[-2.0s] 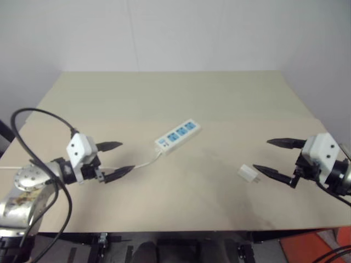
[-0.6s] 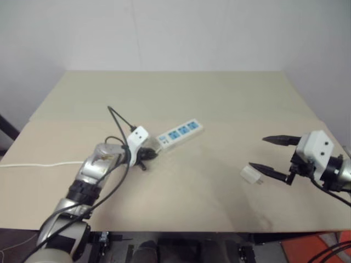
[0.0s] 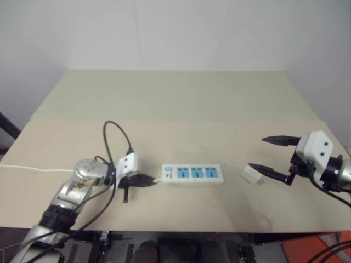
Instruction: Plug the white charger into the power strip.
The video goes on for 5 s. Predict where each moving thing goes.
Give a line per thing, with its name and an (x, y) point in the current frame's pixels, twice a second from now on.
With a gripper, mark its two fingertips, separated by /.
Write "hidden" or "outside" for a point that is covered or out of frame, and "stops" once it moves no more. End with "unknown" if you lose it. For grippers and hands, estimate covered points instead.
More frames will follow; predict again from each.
white power strip with blue sockets: (192, 174) (189, 172) (190, 173) (190, 173) (190, 178) (188, 179) stops
white charger: (252, 175) (248, 173) (249, 174) (249, 174) (249, 174) (247, 173) (249, 174) (249, 174) (249, 173) (238, 168) (218, 161)
left gripper: (155, 179)/(157, 183) (152, 164)/(155, 187) (162, 164)/(165, 186) (172, 164)/(175, 186) (174, 167)/(177, 189) (171, 168)/(174, 190) stops
right gripper: (261, 140)/(248, 164) (262, 142)/(248, 166) (261, 141)/(248, 166) (260, 140)/(247, 165) (263, 139)/(250, 164) (251, 141)/(241, 165) (251, 146)/(236, 160) (251, 163)/(239, 173) (250, 166)/(237, 174) (236, 162)/(227, 169) (215, 153)/(208, 161)

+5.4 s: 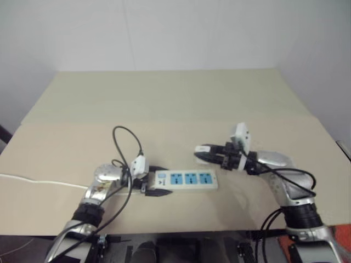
white charger: (202, 155) (189, 161) (180, 167) (175, 169) (169, 167) (167, 166) (167, 168) (168, 170) (167, 171) (168, 172) (170, 173)
right gripper: (198, 146)/(194, 154) (184, 153)/(180, 161) (175, 159)/(171, 168) (170, 161)/(166, 170) (165, 158)/(161, 168) (162, 157)/(158, 167) (162, 159)/(158, 170) (163, 162)/(159, 173) (162, 162)/(158, 173) (163, 164)/(160, 175) (165, 166)/(162, 176)

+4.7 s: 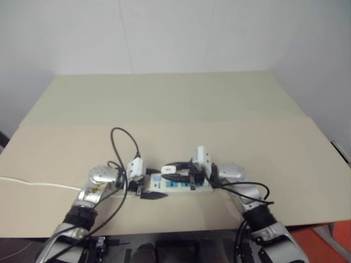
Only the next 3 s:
left gripper: (164, 173)/(168, 195) (164, 173)/(168, 196) (162, 174)/(166, 197) (161, 174)/(166, 197) (161, 174)/(165, 197) (159, 172)/(161, 197) (156, 165)/(152, 192)
right gripper: (164, 165)/(161, 176) (166, 166)/(162, 176) (165, 168)/(162, 179) (164, 167)/(161, 181) (166, 166)/(164, 187) (184, 164)/(184, 187) (202, 156)/(200, 177)

